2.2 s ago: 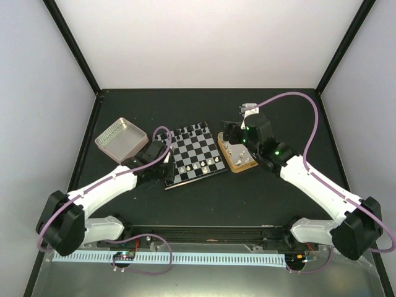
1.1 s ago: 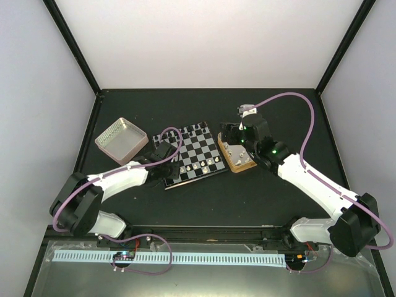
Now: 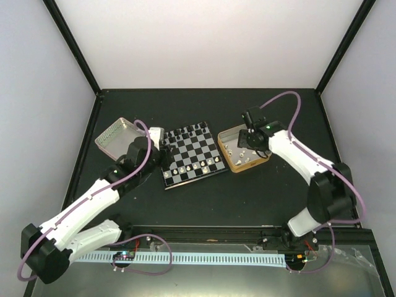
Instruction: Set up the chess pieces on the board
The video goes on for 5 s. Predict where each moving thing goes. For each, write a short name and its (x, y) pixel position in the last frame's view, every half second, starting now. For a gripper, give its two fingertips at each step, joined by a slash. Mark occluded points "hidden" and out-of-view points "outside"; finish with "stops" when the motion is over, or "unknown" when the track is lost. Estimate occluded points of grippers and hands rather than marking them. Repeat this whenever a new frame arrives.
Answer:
white rook: (242, 154) (242, 154) (242, 154) hidden hidden hidden (218, 131) (210, 142) (208, 148) (205, 160) (201, 186)
left gripper: (173, 148)/(173, 161) (170, 145)/(169, 159) (169, 144)/(168, 158) (169, 144)/(168, 158) (173, 141)/(171, 155) (185, 134)/(180, 146) (196, 130)/(190, 140) (204, 135)/(201, 141) (208, 141)/(206, 145) (205, 148)/(203, 151) (195, 154)/(193, 158)
right gripper: (241, 137)/(240, 146) (238, 147)/(242, 151) (238, 152)/(243, 155) (239, 152)/(243, 155) (235, 147)/(238, 150) (226, 137)/(226, 140) (217, 132)/(216, 136) (211, 142)/(209, 146) (209, 146)/(207, 151) (209, 147)/(208, 152) (211, 146)/(212, 154)

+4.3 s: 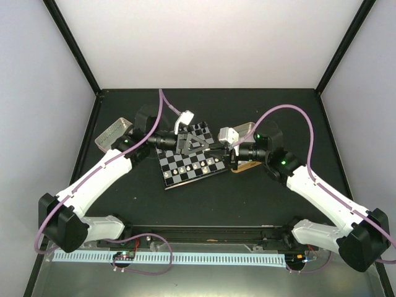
white rook: (207, 150) (203, 176) (198, 202) (198, 207) hidden hidden hidden hidden hidden hidden hidden
left gripper: (209, 145)/(207, 148) (199, 151)/(197, 155) (189, 157)/(187, 162) (182, 161)/(180, 167) (174, 164)/(172, 173) (162, 166)/(161, 176) (158, 165)/(157, 175) (158, 165)/(157, 174) (161, 164)/(160, 175) (180, 164)/(177, 174) (191, 166)/(187, 174)
right gripper: (209, 147)/(207, 152) (210, 146)/(211, 153) (211, 146)/(215, 155) (204, 173)/(208, 180) (197, 198)/(202, 203) (195, 205)/(200, 210) (196, 205)/(200, 209) (196, 205)/(199, 209) (196, 204)/(199, 208) (191, 190)/(192, 194) (186, 175)/(184, 178)

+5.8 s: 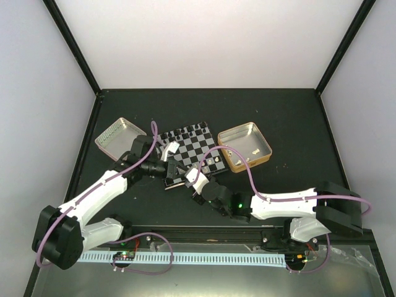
white rook: hidden (177, 169) hidden hidden hidden (169, 181) stops
left gripper: (190, 170)/(187, 174) (175, 169)/(174, 172) (168, 179)/(167, 183) (169, 179)/(168, 183) (169, 178)/(168, 184) (169, 166)/(168, 177) (167, 149)/(165, 164) (165, 144)/(164, 160) stops
right gripper: (186, 173)/(184, 177) (197, 175)/(194, 183) (206, 161)/(205, 171) (206, 161)/(206, 172) (207, 161)/(207, 172) (225, 142)/(225, 156) (240, 144)/(242, 151) (243, 156)/(249, 158) (245, 157)/(249, 158) (244, 148)/(248, 149) (231, 154)/(235, 155)

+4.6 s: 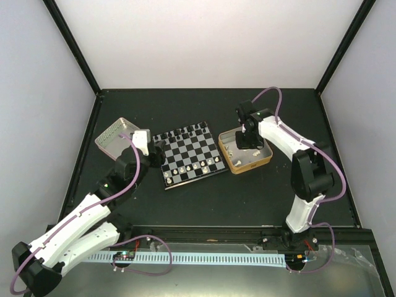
white bishop: hidden hidden (218, 168) (215, 167) (214, 166) (213, 166) (209, 165) hidden (186, 176) stops
left gripper: (165, 143)/(164, 160) (163, 142)/(162, 159) (161, 141)/(160, 158) (161, 141)/(160, 158) (161, 141)/(160, 158) (161, 141)/(160, 158) (160, 140)/(160, 157) (154, 140)/(155, 156) (144, 139)/(147, 155) stops
right gripper: (243, 146)/(246, 147) (227, 157)/(231, 158) (216, 165)/(220, 165) (213, 165)/(217, 165) (212, 164)/(217, 164) (211, 163)/(216, 163) (206, 163)/(211, 163) (195, 165)/(199, 165) (183, 175)/(188, 174) stops

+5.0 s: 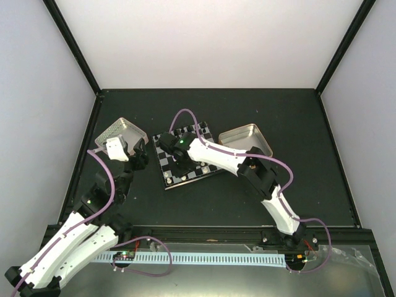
left gripper: (143, 139)/(146, 155) (144, 140)/(148, 155) (146, 140)/(149, 155) (148, 140)/(151, 155) (148, 140)/(151, 155) (149, 140)/(151, 155) (149, 140)/(152, 155) (150, 140)/(153, 155) (151, 140)/(153, 155) (152, 140)/(154, 155) (164, 140)/(164, 156)
right gripper: (180, 176)/(187, 175) (217, 160)/(223, 162) (244, 152)/(251, 154) (253, 151)/(259, 153) (254, 148)/(257, 150) (252, 145)/(255, 147) (249, 145)/(253, 147) (247, 145)/(251, 147) (245, 146)/(249, 148) (243, 148)/(247, 149) (241, 142)/(244, 145)

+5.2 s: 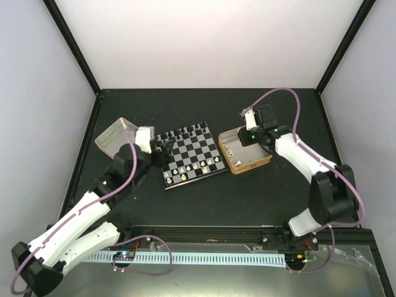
white knight: hidden hidden (201, 152) (201, 153) (181, 158) hidden hidden hidden hidden hidden hidden
left gripper: (174, 141)/(172, 157) (187, 144)/(184, 155) (199, 146)/(197, 153) (202, 149)/(200, 153) (182, 155)/(180, 159) (175, 173)/(174, 177) (176, 177)/(176, 181) stops
right gripper: (241, 137)/(242, 141) (223, 144)/(224, 147) (206, 150)/(206, 154) (202, 150)/(201, 157) (208, 146)/(207, 156) stops

